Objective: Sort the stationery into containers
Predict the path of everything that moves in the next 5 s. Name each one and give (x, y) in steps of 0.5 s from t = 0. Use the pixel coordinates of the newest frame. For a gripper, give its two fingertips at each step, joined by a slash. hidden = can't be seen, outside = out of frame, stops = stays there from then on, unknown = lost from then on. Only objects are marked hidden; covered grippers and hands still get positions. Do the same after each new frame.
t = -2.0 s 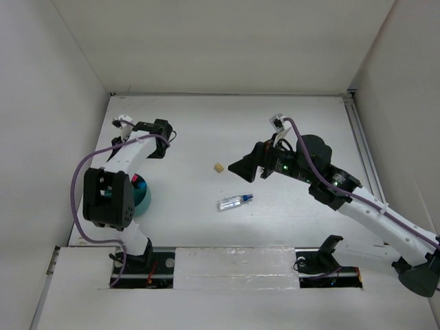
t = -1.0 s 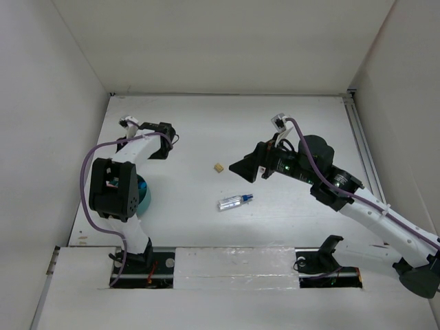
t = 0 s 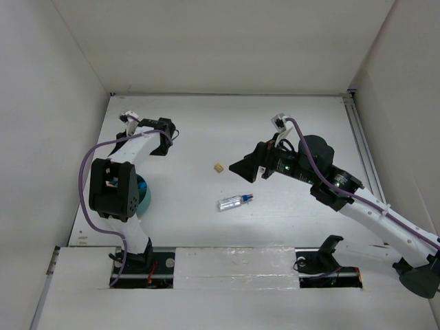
pink highlighter: hidden hidden hidden hidden hidden (136, 163) (140, 152) (156, 139) (159, 144) stops
robot's left gripper: (109, 157)/(113, 154) (112, 158)/(115, 156) (113, 160)/(116, 158) (113, 161)/(116, 159) (112, 162)/(116, 160) (114, 155)/(117, 152) (125, 142)/(130, 139) (149, 126)/(155, 124) (156, 129)/(162, 128) (151, 129)/(157, 128) (151, 132)/(157, 130)
robot's right gripper: (229, 166)/(243, 157) (230, 166)/(244, 157) (232, 166)/(246, 156) (232, 167)/(246, 158) (232, 166)/(246, 157) (232, 166)/(246, 157) (231, 168)/(245, 159) (209, 172)/(218, 163) (175, 163)/(183, 157) (163, 159)/(168, 155) (157, 157)/(161, 154)

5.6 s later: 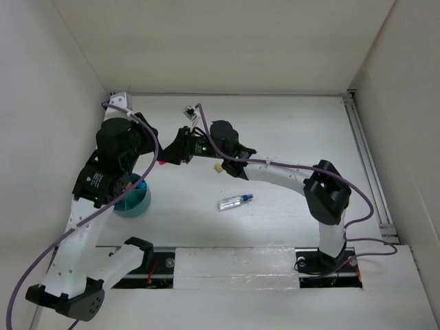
pink highlighter: (157, 146) hidden (142, 146) hidden hidden hidden hidden hidden hidden hidden hidden
robot's left gripper: (149, 132)/(155, 130) (147, 133)/(153, 131) (122, 140)/(127, 137) (113, 155)/(118, 151) (118, 157)/(122, 154) (118, 163)/(121, 160) (122, 170)/(125, 167) (116, 166)/(120, 162) (117, 165)/(121, 161) (132, 164)/(136, 161) (126, 167)/(131, 164)
robot's right gripper: (155, 157)/(159, 154) (153, 160)/(161, 154) (180, 176)/(190, 167) (217, 183)/(225, 167) (224, 191)/(232, 173) (231, 192)/(239, 173) stops

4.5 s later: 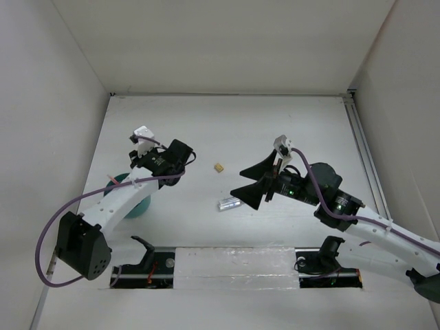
robot's left gripper: (132, 164)/(136, 161) (125, 168)/(130, 165) (122, 170)/(126, 167) (125, 171)/(129, 169) (126, 170)/(130, 168) (127, 170)/(131, 168) (123, 172)/(131, 166) (113, 178)/(135, 160) (104, 169)/(125, 145) (106, 176)/(128, 154) (106, 175)/(128, 154)
robot's right gripper: (230, 191)/(239, 173) (230, 192)/(239, 173) (230, 192)/(239, 174) (230, 193)/(239, 174) (230, 193)/(239, 174) (232, 193)/(240, 174) (232, 194)/(240, 175) (231, 191)/(241, 173) (218, 180)/(236, 170) (215, 166)/(234, 161) (214, 171)/(229, 167)

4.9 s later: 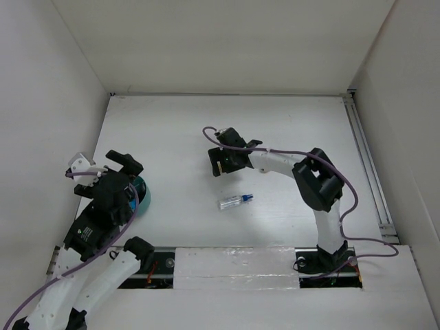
small yellow eraser: (219, 168) hidden hidden (175, 153) (159, 159) hidden hidden hidden hidden hidden hidden
robot's right gripper: (215, 173)/(231, 169) (218, 170)/(228, 166) (219, 169)/(224, 167) (195, 164)/(199, 163) (158, 167)/(161, 165) (144, 172)/(146, 170) (133, 169)/(135, 167) (134, 176)/(136, 174) (133, 178)/(134, 176) (133, 180)/(135, 177) (134, 185)/(137, 182)

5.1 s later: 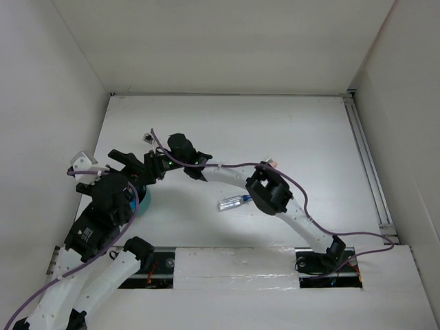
clear bottle with blue cap: (234, 202) (234, 202) (234, 202) (234, 202) (234, 202) (234, 202) (234, 202) (235, 203) (234, 202) (223, 183) hidden
robot's left gripper: (109, 173)/(132, 153) (109, 173)/(131, 153) (113, 171)/(136, 153) (172, 155)/(198, 156) (217, 165)/(240, 175) (226, 191)/(245, 207) (234, 195)/(250, 213) (237, 197)/(248, 212) (241, 202)/(245, 207) (224, 169)/(230, 172) (153, 109)/(160, 106)
robot's right gripper: (134, 185)/(138, 182) (144, 155)/(150, 149) (212, 141)/(235, 143) (272, 135)/(296, 144) (287, 138)/(311, 145) (277, 151)/(299, 154) (280, 151)/(302, 152) (281, 153)/(302, 153) (285, 154)/(305, 154) (287, 155)/(307, 154) (277, 157)/(296, 155)

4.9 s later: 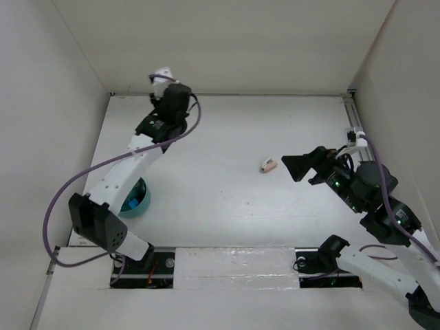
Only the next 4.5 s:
robot's left gripper: (168, 109)/(175, 107) (101, 124)/(107, 117) (89, 147)/(93, 139) (90, 152)/(95, 145) (92, 173)/(97, 167) (97, 188)/(101, 181) (96, 189)/(100, 182) (99, 190)/(102, 184) (96, 195)/(98, 187) (98, 196)/(100, 189)
robot's right gripper: (282, 156)/(302, 154) (246, 169)/(260, 163) (214, 186)/(221, 173) (214, 186)/(220, 172) (216, 186)/(222, 171) (221, 191)/(227, 179) (218, 199)/(224, 186) (220, 204)/(226, 189) (220, 208)/(227, 192) (220, 208)/(227, 192)

